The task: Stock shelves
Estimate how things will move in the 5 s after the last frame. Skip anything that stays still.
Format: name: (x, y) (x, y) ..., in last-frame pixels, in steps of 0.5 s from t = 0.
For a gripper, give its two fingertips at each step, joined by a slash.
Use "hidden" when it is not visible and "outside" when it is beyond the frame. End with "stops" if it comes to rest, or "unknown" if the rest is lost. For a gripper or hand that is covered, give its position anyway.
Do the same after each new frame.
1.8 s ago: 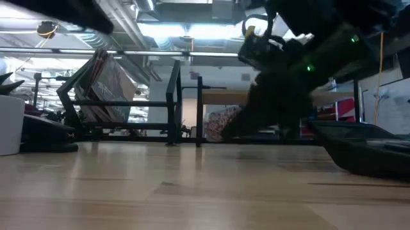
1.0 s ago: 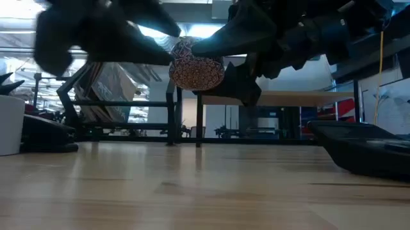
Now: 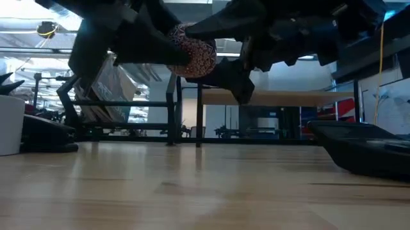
round patterned tin: (190, 51) (192, 59) (139, 109) (155, 133) (154, 135) (139, 140) (131, 143) (107, 144) (53, 145) (42, 145) (42, 145)
left black gripper: (190, 61)/(184, 35) (193, 60)/(182, 45) (146, 96)/(119, 101) (155, 119)/(132, 119) (155, 123)/(136, 120) (126, 115)/(111, 109) (103, 62)/(96, 59) (88, 31)/(81, 26) (109, 32)/(105, 27) (115, 56)/(127, 48) (113, 65)/(129, 56)
right black gripper: (185, 32)/(186, 79) (197, 43)/(195, 90) (212, 101)/(216, 118) (216, 104)/(220, 118) (220, 107)/(226, 118) (201, 114)/(215, 125) (177, 125)/(191, 135) (179, 123)/(187, 124) (225, 77)/(231, 78) (240, 33)/(243, 25) (224, 106)/(228, 108)

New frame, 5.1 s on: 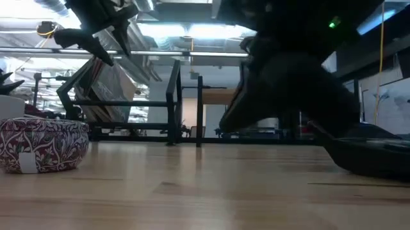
teal and tan illustrated notebook: (112, 91) (112, 91) (112, 91) (112, 91) (113, 91) (122, 82) (145, 41) (154, 18) (167, 61) (182, 121) (185, 143)
left black gripper: (113, 65)/(129, 56) (101, 69)/(118, 65) (81, 72)/(99, 75) (86, 89)/(108, 88) (90, 90)/(104, 88) (108, 78)/(113, 77) (131, 42)/(136, 40) outside outside (148, 127)/(156, 124) (135, 128)/(147, 123)
right black gripper: (220, 127)/(224, 131) (206, 126)/(210, 130) (183, 124)/(187, 128) (185, 125)/(189, 130) (186, 127)/(190, 132) (187, 128)/(191, 133) (205, 122)/(209, 127) (270, 81)/(273, 86) outside outside outside

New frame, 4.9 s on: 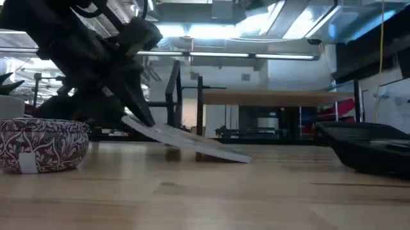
teal and tan illustrated notebook: (186, 141) (183, 155) stops
pink and grey illustrated notebook: (104, 91) (104, 91) (104, 91) (104, 91) (104, 91) (105, 91) (106, 91) (108, 89) (112, 86) (116, 76) (122, 43)
dark red illustrated notebook: hidden (100, 90) (100, 90) (100, 90) (100, 90) (100, 90) (100, 90) (101, 91) (103, 94) (108, 99) (122, 116)
left black gripper: (142, 130)/(153, 126) (104, 121)/(123, 114) (122, 47)/(129, 34) (112, 51)/(117, 43) (102, 54)/(106, 52) (86, 64)/(94, 68) (71, 75)/(86, 88) (76, 80)/(88, 92) (84, 89)/(92, 94) (92, 89)/(98, 88) (105, 49)/(110, 47)

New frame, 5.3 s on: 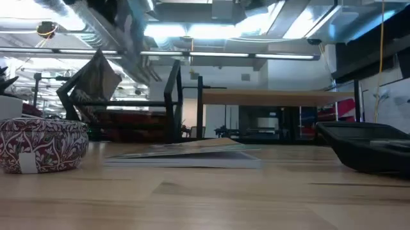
pink and grey illustrated notebook: (125, 22) hidden (180, 62) (191, 113) (196, 132) (199, 148) stops
left black gripper: (112, 24)/(117, 22) outside outside (142, 103)/(156, 91) (123, 97)/(144, 72) outside outside outside outside (119, 17)/(124, 18) (110, 36)/(114, 37)

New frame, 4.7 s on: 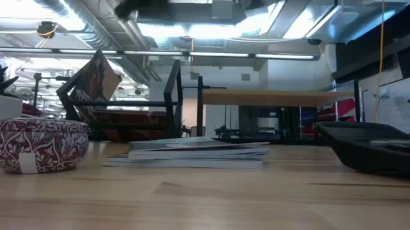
Acadia illustrated notebook: (95, 88) (95, 88) (95, 88) (95, 88) (95, 88) (95, 87) (110, 74) (141, 64) (162, 80) (183, 96) (190, 114)
left black gripper: (119, 17)/(124, 18) (104, 49)/(108, 49) (97, 55)/(103, 57) (93, 55)/(101, 58) (89, 54)/(98, 59) (96, 56)/(100, 58) (113, 44)/(116, 43) (133, 29)/(137, 28) (136, 42)/(143, 39) (140, 54)/(148, 51) (142, 60)/(152, 55)

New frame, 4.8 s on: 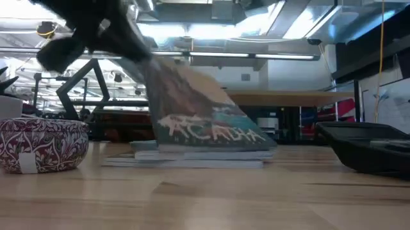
Acadia illustrated notebook: (195, 105) (183, 128) (173, 146) stops
left black gripper: (142, 62)/(151, 57) (142, 56)/(154, 51) (141, 51)/(156, 46) outside (144, 56)/(147, 54) (142, 89)/(145, 88) (142, 106)/(146, 105) (143, 102)/(147, 101) (129, 103)/(133, 101) (128, 115)/(132, 114) (128, 114)/(133, 113)

